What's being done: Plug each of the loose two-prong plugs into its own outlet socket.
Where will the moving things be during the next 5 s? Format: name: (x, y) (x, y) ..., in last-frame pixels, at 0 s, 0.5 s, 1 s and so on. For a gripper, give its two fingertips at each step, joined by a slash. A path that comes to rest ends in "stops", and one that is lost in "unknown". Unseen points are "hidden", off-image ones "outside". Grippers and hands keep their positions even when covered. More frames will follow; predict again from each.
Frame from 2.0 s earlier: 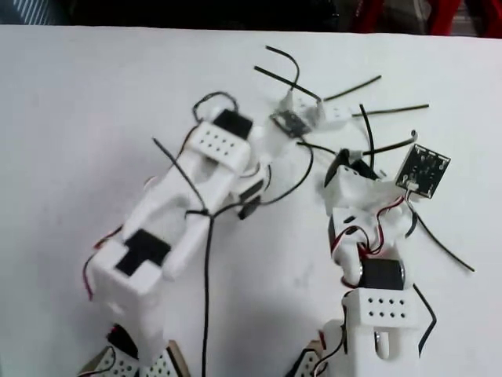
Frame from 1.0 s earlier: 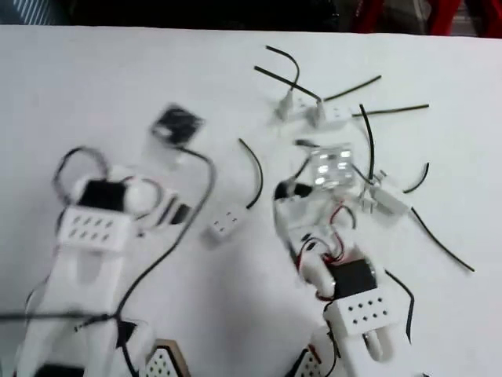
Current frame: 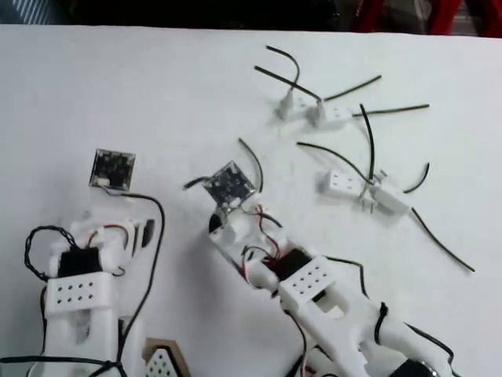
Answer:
white two-prong plug with black cord: (222, 214) (220, 215) (220, 217) (220, 219) (220, 221) (221, 224) (221, 224) (220, 223) (222, 226) stops
right gripper: (214, 218)/(228, 210) (213, 218)/(227, 211) (213, 220)/(227, 213) (213, 222)/(227, 215) (213, 224)/(227, 217) (214, 228)/(228, 220) (213, 227)/(228, 220) (213, 225)/(227, 218) (215, 229)/(229, 221) stops

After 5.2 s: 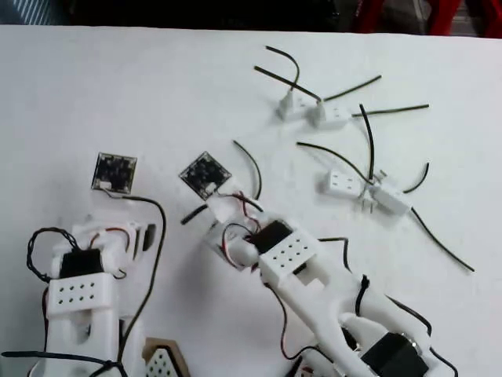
white two-prong plug with black cord: (220, 228) (220, 228) (222, 225) (226, 180) (228, 126) (226, 137) stops
white two-prong plug with long black cord: (370, 195) (370, 195) (370, 195) (370, 195) (370, 195) (370, 195) hidden (370, 195) (370, 195) (370, 195) (359, 202)
white outlet socket with black cord: (344, 185) (344, 185) (344, 185) (344, 185) (344, 185) (344, 185) hidden (344, 185) (344, 185) (344, 185) (332, 187)
white outlet socket with black cord: (391, 200) (391, 200) (391, 200) (391, 200) (391, 200) (391, 200) (391, 200) hidden hidden hidden (382, 207)
right gripper: (213, 233)/(227, 223) (215, 235)/(228, 224) (216, 231)/(230, 220) (218, 184)/(233, 175) (218, 127)/(237, 120) (250, 141)/(272, 134) (321, 156)/(344, 154) (357, 177)/(378, 179) (366, 179)/(384, 182) (374, 181)/(391, 184) (366, 187)/(381, 191)

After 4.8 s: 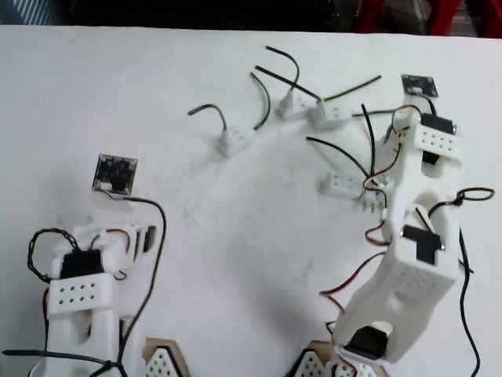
white two-prong plug with long black cord: (370, 195) (342, 212) (314, 229) (292, 243) (291, 243) (288, 248) (285, 265) (277, 271) (268, 255) (274, 240) (275, 235)
white outlet socket with black cord: (344, 185) (314, 191) (283, 197) (258, 203) (257, 203) (257, 203) hidden hidden hidden (260, 200) (260, 200)
white outlet socket with black cord: (395, 200) (364, 218) (333, 236) (309, 250) (312, 247) (309, 247) hidden hidden hidden hidden hidden
right gripper: (380, 182)/(395, 186) (344, 195)/(360, 197) (309, 209)/(326, 208) (279, 221)/(296, 217) (271, 229)/(289, 223) (274, 243)/(290, 236) (274, 258)/(290, 250) (266, 268)/(282, 260) (260, 274)/(276, 265) (264, 271)/(281, 263) (260, 264)/(279, 258)

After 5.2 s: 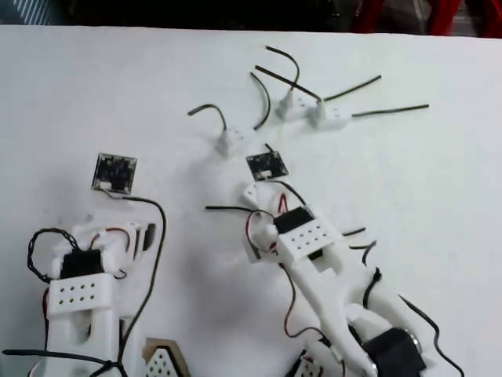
white two-prong plug with long black cord: (275, 236) hidden hidden hidden hidden (295, 242) (295, 246) (295, 246) (295, 246) (291, 246) (274, 240)
white outlet socket with black cord: hidden (323, 259) (320, 255) (318, 253) (322, 250) (329, 249) (329, 249) (329, 249) (329, 249) (329, 249) hidden
right gripper: (256, 260)/(276, 255) (248, 243)/(272, 241) (247, 240)/(271, 238) (247, 240)/(270, 237) (265, 246)/(285, 240) (291, 257)/(308, 248) (293, 264)/(309, 255) (292, 259)/(308, 252) (291, 258)/(307, 251) (286, 259)/(302, 251) (267, 256)/(283, 248)

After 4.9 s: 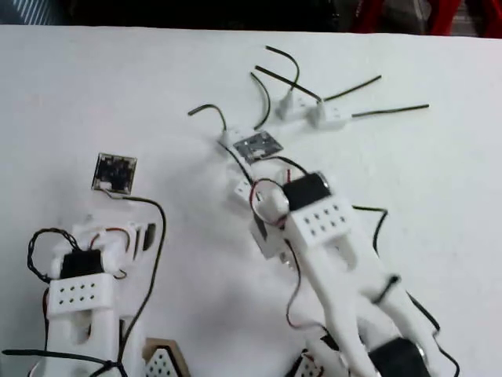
white two-prong plug with long black cord: (276, 240) (265, 240) (259, 257) (249, 262) (243, 241) (234, 223) (225, 214) (234, 208) (296, 168) (364, 154) (379, 151)
left gripper: (144, 240)/(130, 237) (144, 240)/(130, 237) (144, 240)/(130, 237) (144, 240)/(130, 237) (144, 240)/(130, 237) (159, 216)/(134, 217) (193, 186)/(148, 190) (222, 199)/(170, 195) (238, 210)/(177, 200) (272, 219)/(222, 196) (280, 223)/(243, 201)
right gripper: (269, 254)/(285, 247) (259, 261)/(275, 251) (254, 271)/(269, 262) (245, 276)/(260, 267) (239, 259)/(255, 249) (227, 233)/(243, 225) (218, 221)/(234, 215) (221, 218)/(240, 213) (288, 163)/(307, 169) (355, 144)/(371, 158) (370, 140)/(386, 156)

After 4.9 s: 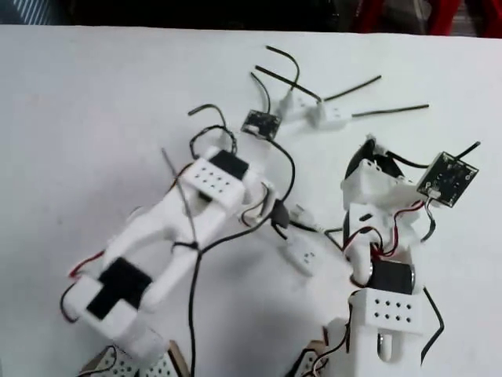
white outlet socket with black cord: hidden (252, 196) (252, 196) (252, 196) (253, 195) (255, 194) (256, 193) (257, 196) (254, 200) (249, 206) (248, 206)
white outlet socket with black cord: (300, 254) (283, 242) stops
white two-prong plug with black cord: (306, 218) (306, 218) (306, 218) (306, 218) (306, 218) (308, 217) (309, 217) (309, 217) (310, 204) (307, 174) (308, 171)
left gripper: (285, 225)/(243, 200) (257, 218)/(240, 204) (237, 200)/(220, 188) (248, 209)/(232, 190) (253, 213)/(240, 189) (250, 206)/(244, 186) (249, 206)/(244, 186) (255, 212)/(251, 191) (254, 215)/(252, 194) (256, 212)/(246, 196) (278, 210)/(244, 183)

